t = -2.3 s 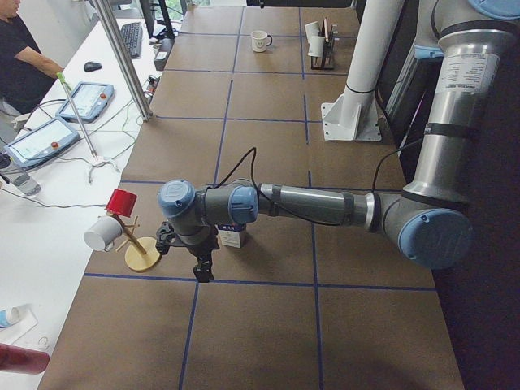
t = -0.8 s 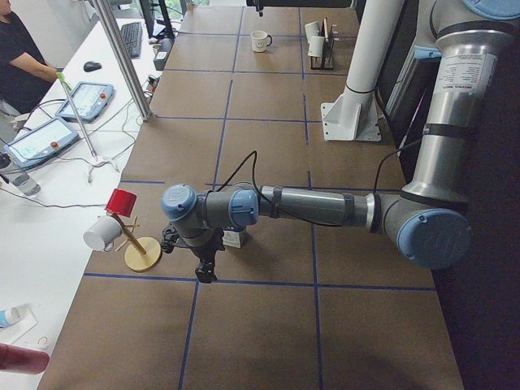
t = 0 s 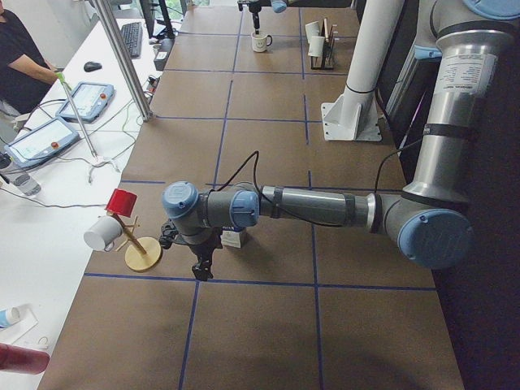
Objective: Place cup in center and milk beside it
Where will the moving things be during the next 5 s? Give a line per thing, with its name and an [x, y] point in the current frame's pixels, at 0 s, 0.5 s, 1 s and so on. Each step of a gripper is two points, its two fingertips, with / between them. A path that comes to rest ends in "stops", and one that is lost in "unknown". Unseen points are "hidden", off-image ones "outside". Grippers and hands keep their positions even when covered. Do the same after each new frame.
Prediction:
white mug with dark handle: [261, 41] [257, 49] [254, 57] [245, 78] [237, 98] [237, 103] [236, 108] stops
left gripper: [203, 280]/[201, 274] [203, 278]/[201, 271] [202, 275]/[201, 269] [203, 273]/[202, 267] [203, 270]/[202, 263] [202, 262]/[202, 256] [201, 254]/[202, 248] [205, 237]/[206, 232] [209, 222]/[211, 216] [215, 223]/[217, 216] [217, 217]/[220, 210]
right gripper: [257, 35]/[257, 32] [253, 43]/[253, 41] [250, 51]/[250, 49] [242, 72]/[242, 69] [235, 89]/[235, 86] [233, 91]/[233, 88] [231, 91]/[232, 88] [233, 72]/[234, 69] [235, 55]/[236, 52] [237, 58]/[237, 55] [238, 58]/[238, 56]

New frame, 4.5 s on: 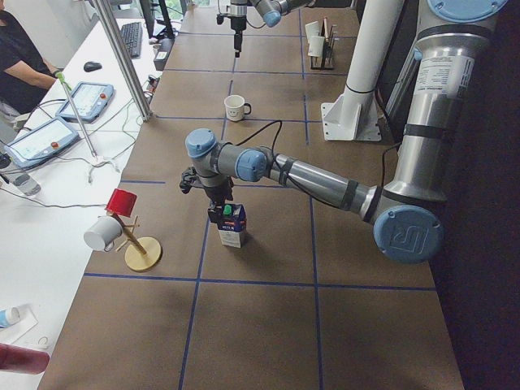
blue and white milk carton: [232, 225] [229, 220] [227, 205] [229, 166] [231, 127] [233, 114] stops
left gripper: [215, 223]/[218, 216] [217, 216]/[220, 210] [219, 200]/[222, 194] [221, 159]/[224, 154] [224, 119]/[225, 114] [226, 106]/[228, 102] [229, 102]/[230, 98] [224, 100]/[225, 96] [213, 114]/[215, 110] [200, 137]/[201, 132] [178, 196]/[180, 191]
right gripper: [237, 58]/[237, 55] [238, 58]/[238, 56] [239, 58]/[239, 56] [240, 58]/[240, 56] [240, 58]/[240, 56] [241, 58]/[241, 56] [241, 58]/[241, 56] [241, 58]/[241, 55] [238, 51]/[238, 48] [232, 39]/[233, 37] outside

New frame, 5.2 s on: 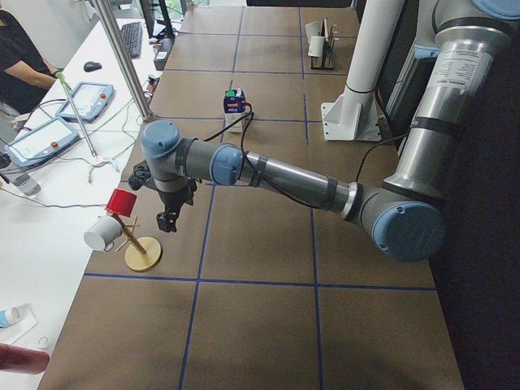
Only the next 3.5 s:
left gripper: [167, 232]/[168, 226] [171, 273]/[172, 266] [177, 287]/[177, 279] [184, 282]/[184, 275] [191, 278]/[191, 271] [198, 274]/[197, 268] stops

